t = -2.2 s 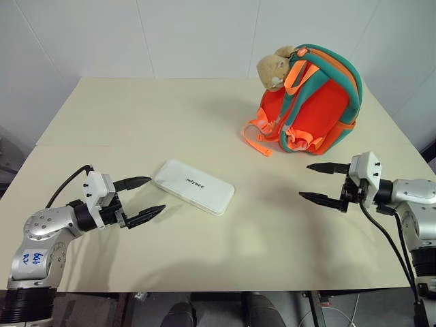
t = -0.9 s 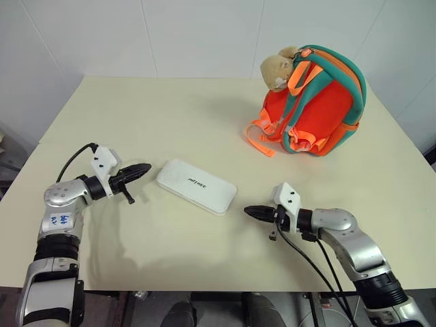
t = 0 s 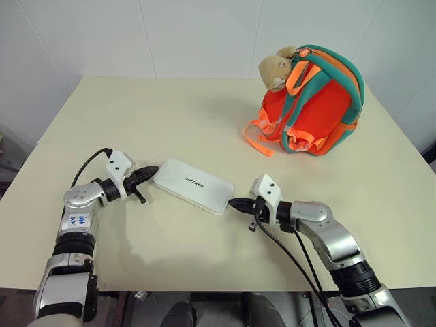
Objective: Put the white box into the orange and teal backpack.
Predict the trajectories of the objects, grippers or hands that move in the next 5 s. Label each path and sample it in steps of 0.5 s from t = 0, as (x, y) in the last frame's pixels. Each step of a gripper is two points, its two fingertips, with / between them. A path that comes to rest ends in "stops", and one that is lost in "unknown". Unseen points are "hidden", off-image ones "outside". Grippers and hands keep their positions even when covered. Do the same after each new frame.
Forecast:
white box: (194, 187) (194, 187) (193, 187) (193, 187) (195, 188) (209, 193) (230, 197) (237, 196) (234, 194) (228, 193) (219, 191)
orange and teal backpack: (315, 104) (314, 104) (313, 104) (312, 104) (314, 104) (318, 105) (325, 107) (325, 107) (318, 106) (313, 104) (309, 104)
tan plush zipper charm: (278, 70) (277, 70) (275, 70) (275, 70) (276, 70) (280, 71) (287, 73) (287, 74) (280, 73) (275, 72) (271, 72)
left gripper: (159, 167)/(159, 169) (159, 169)/(159, 171) (154, 168)/(155, 170) (155, 169)/(155, 171) (160, 175)/(160, 177) (171, 188)/(171, 190) (190, 202)/(190, 204) (199, 210)/(200, 212) (197, 211)/(198, 213) (193, 210)/(194, 212) (189, 211)/(189, 213)
right gripper: (229, 201)/(228, 203) (231, 200)/(231, 202) (233, 200)/(232, 202) (231, 201)/(230, 203) (232, 201)/(231, 203) (249, 201)/(249, 203) (273, 209)/(272, 211) (284, 211)/(284, 213) (286, 196)/(285, 198) (276, 192)/(276, 194) (261, 200)/(260, 202)

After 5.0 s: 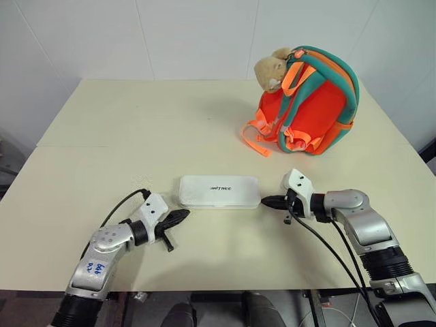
white box: (219, 191) (220, 192) (222, 193) (225, 197) (231, 203) (235, 206) stops
orange and teal backpack: (309, 104) (311, 104) (314, 104) (315, 104) (318, 105) stops
tan plush zipper charm: (271, 72) (273, 71) (275, 71) (277, 71) (279, 71) stops
left gripper: (189, 211)/(189, 213) (181, 206)/(182, 208) (182, 200)/(182, 203) (183, 200)/(184, 202) (188, 209)/(189, 211) (181, 213)/(184, 217) (167, 207)/(175, 215) (175, 205)/(185, 212) (192, 206)/(201, 209) (202, 206)/(212, 205) (206, 211)/(215, 210)
right gripper: (261, 200)/(260, 202) (262, 200)/(261, 202) (263, 202)/(262, 204) (266, 207)/(265, 209) (276, 210)/(276, 212) (288, 209)/(286, 214) (294, 199)/(287, 211) (290, 198)/(281, 211) (282, 204)/(271, 216) (277, 207)/(265, 218) (278, 210)/(267, 224)

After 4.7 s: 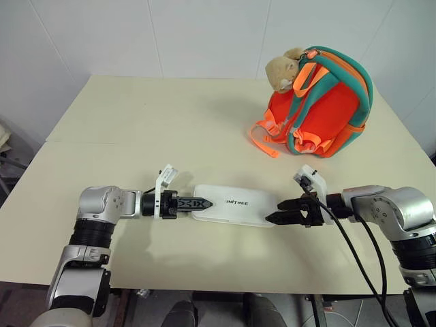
white box: (235, 206) (236, 211) (239, 207) (211, 203) (196, 203) (189, 206) (180, 203) (155, 182) (157, 176) (157, 168) (153, 157)
orange and teal backpack: (322, 106) (319, 105) (319, 105) (319, 105) (313, 103) (308, 102) (301, 100) (278, 120) (267, 153) (263, 168) (263, 170)
tan plush zipper charm: (283, 72) (280, 71) (280, 71) (280, 71) (274, 70) (269, 69) (260, 67) (236, 96) (230, 139) (228, 159) (230, 168)
left gripper: (203, 206)/(213, 204) (208, 214)/(217, 215) (207, 211)/(215, 211) (183, 211)/(189, 210) (170, 216)/(176, 215) (164, 220)/(170, 219) (156, 218)/(162, 217) (137, 199)/(141, 197) (139, 195)/(143, 193) (137, 186)/(142, 186) (126, 173)/(134, 177)
right gripper: (277, 206)/(265, 218) (279, 213)/(269, 228) (281, 210)/(269, 225) (302, 153)/(285, 165) (308, 117)/(288, 122) (293, 104)/(271, 108) (282, 108)/(263, 108) (270, 136)/(261, 135) (277, 181)/(271, 182) (276, 200)/(271, 202) (271, 200)/(267, 202)

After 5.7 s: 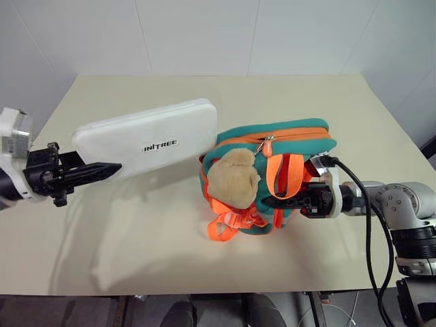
white box: (146, 140) (148, 137) (163, 123) (166, 137) (184, 152) (230, 146) hidden hidden hidden hidden hidden
orange and teal backpack: (263, 172) (263, 172) (261, 171) (264, 169) (270, 165) (266, 163) (270, 161) (265, 166) (260, 168) stops
tan plush zipper charm: (233, 179) (233, 181) (231, 178) (238, 174) (247, 164) (236, 155) (232, 149) (228, 157) (226, 165) (227, 164) (229, 162)
left gripper: (110, 155)/(122, 166) (112, 149)/(124, 161) (119, 145)/(133, 158) (129, 152)/(140, 170) (144, 153)/(152, 175) (189, 147)/(193, 166) (236, 154)/(235, 171) (217, 145)/(214, 179) (198, 140)/(197, 183) (209, 146)/(211, 181) (221, 152)/(224, 179)
right gripper: (266, 200)/(261, 201) (264, 199)/(260, 200) (263, 198)/(258, 198) (271, 197)/(266, 198) (277, 194)/(272, 195) (270, 193)/(266, 193) (266, 191)/(261, 191) (262, 193)/(258, 194) (260, 194)/(255, 195) stops

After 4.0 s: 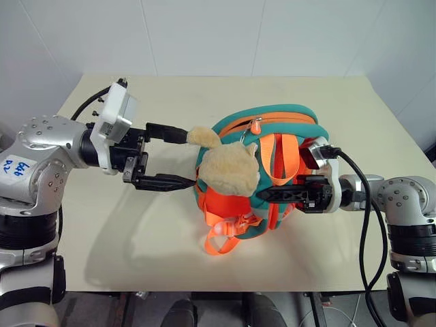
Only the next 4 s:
tan plush zipper charm: (226, 165) (227, 164) (229, 162) (212, 164) (195, 175) (186, 187) (178, 199) (181, 195) (181, 194)
left gripper: (198, 140)/(197, 183) (209, 146)/(211, 181) (221, 152)/(224, 179) (208, 157)/(212, 179) (195, 170)/(198, 187) (186, 183)/(190, 196) (169, 189)/(174, 211) (161, 180)/(170, 213) (164, 184)/(174, 215)
right gripper: (260, 194)/(255, 195) (259, 194)/(255, 195) (258, 194)/(254, 194) (258, 193)/(254, 194) (259, 192)/(254, 193) (257, 191)/(252, 191) (268, 182)/(260, 191) (299, 176)/(289, 197) (317, 185)/(310, 208)

